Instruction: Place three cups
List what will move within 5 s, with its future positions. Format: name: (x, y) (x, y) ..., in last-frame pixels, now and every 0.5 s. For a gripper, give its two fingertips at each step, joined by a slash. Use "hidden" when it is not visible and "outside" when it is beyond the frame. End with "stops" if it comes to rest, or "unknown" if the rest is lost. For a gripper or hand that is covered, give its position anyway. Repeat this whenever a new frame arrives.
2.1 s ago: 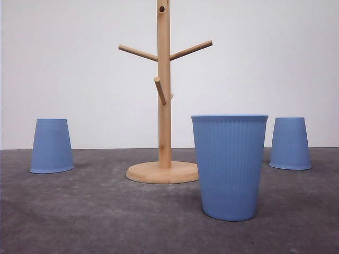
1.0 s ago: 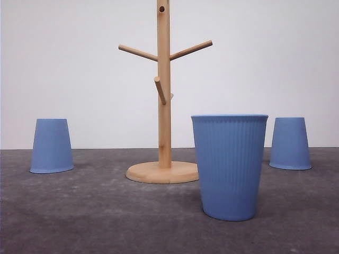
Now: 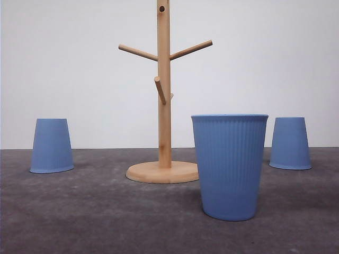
blue ribbed cup: (52, 147) (52, 147) (52, 147) (52, 147) (52, 147) (52, 147) (52, 147) (52, 146) (47, 116) (53, 65) (78, 39)
left gripper: outside (5, 56)/(10, 52) (5, 47)/(10, 44) (8, 68)/(50, 57) (31, 107)/(70, 99) (34, 132)/(71, 125) (36, 133)/(71, 128) (35, 131)/(69, 127) (25, 103)/(59, 94) (27, 59)/(56, 39) (57, 41)/(73, 12)

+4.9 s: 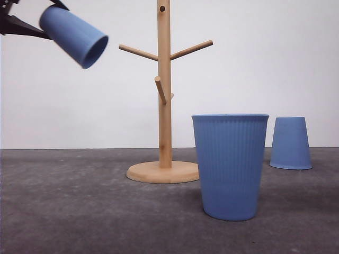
blue ribbed cup: (74, 37) (104, 48) (121, 57) (126, 62) stops
left gripper: (53, 39)/(69, 10) (84, 52)/(99, 22) (102, 62)/(115, 32) (106, 67)/(121, 35) (104, 70)/(122, 29) (84, 70)/(104, 30) (37, 40)/(70, 12) (11, 81)/(49, 54) (7, 87)/(45, 60) stops
right gripper: outside outside outside outside outside outside outside outside (314, 71)/(338, 79) (288, 86)/(320, 92) (270, 116)/(306, 119)

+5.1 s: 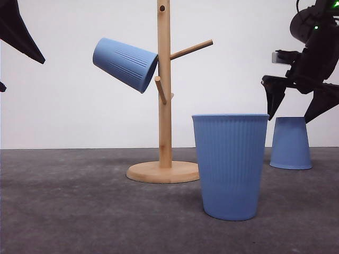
blue ribbed cup: (290, 144) (290, 144) (291, 144) (299, 108) (298, 67) (268, 51) (245, 31) (217, 40) (206, 54) (202, 59) (203, 62)
right gripper: (270, 120)/(305, 123) (270, 129)/(306, 130) (274, 131)/(306, 131) (281, 95)/(316, 97) (284, 49)/(321, 57) (265, 24)/(293, 51) (252, 4)/(265, 37) (221, 13)/(235, 49) (209, 28)/(224, 62) (206, 34)/(221, 68) (208, 38)/(225, 72)

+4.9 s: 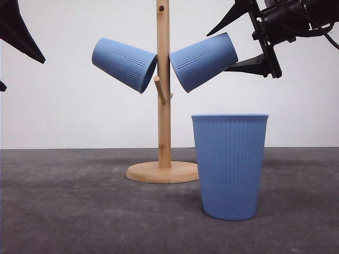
blue ribbed cup: (230, 165) (230, 165) (230, 165) (230, 165) (230, 165) (235, 153) (194, 49) (164, 8) (152, 0) (150, 0) (149, 3)
left gripper: (6, 89)/(44, 62) (6, 89)/(44, 62) (6, 89)/(44, 62) (6, 89)/(44, 62) (6, 89)/(44, 62) (6, 94)/(46, 65) (55, 70)/(76, 14) (119, 65)/(130, 0) (156, 51)/(157, 0) (164, 35)/(162, 0) (162, 37)/(162, 0)
right gripper: (207, 36)/(222, 71) (219, 51)/(244, 83) (231, 67)/(265, 94) (242, 95)/(285, 117) (244, 137)/(269, 155) (257, 138)/(271, 145) (215, 62)/(221, 74) (189, 23)/(192, 31) (182, 13)/(184, 21) (183, 9)/(186, 21) (192, 5)/(199, 33)

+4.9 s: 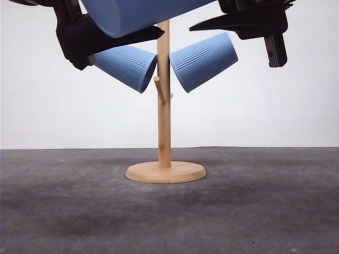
blue ribbed cup: (149, 0) (151, 17) (145, 37) (145, 70) (150, 91) (150, 96) (157, 98) (158, 99) stops
left gripper: (164, 32)/(162, 0) (153, 58)/(166, 0) (141, 77)/(167, 6) (146, 97)/(167, 43) (152, 113)/(169, 68) (152, 117)/(168, 74) (150, 119)/(167, 73) (152, 114)/(167, 67) (153, 110)/(167, 63) (154, 107)/(167, 59) (155, 104)/(167, 55)
right gripper: (183, 0)/(189, 29) (229, 24)/(240, 48) (268, 54)/(283, 70) (273, 61)/(288, 75) stops

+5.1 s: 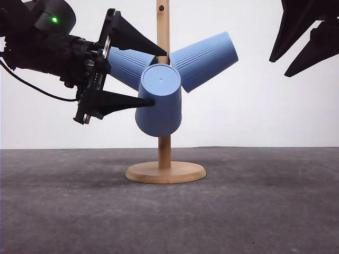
left gripper: (155, 103)/(167, 54) (150, 114)/(167, 55) (82, 80)/(108, 37) (14, 46)/(48, 19) (5, 53)/(32, 33) (10, 53)/(16, 48) outside outside outside outside outside
right gripper: (271, 61)/(286, 76) (271, 61)/(287, 76) (283, 64)/(298, 75) (295, 66)/(310, 74) (309, 78)/(322, 82) (315, 80)/(320, 83) (315, 80)/(320, 83) (315, 80)/(320, 83) (320, 73)/(325, 76) (327, 63)/(332, 66) outside

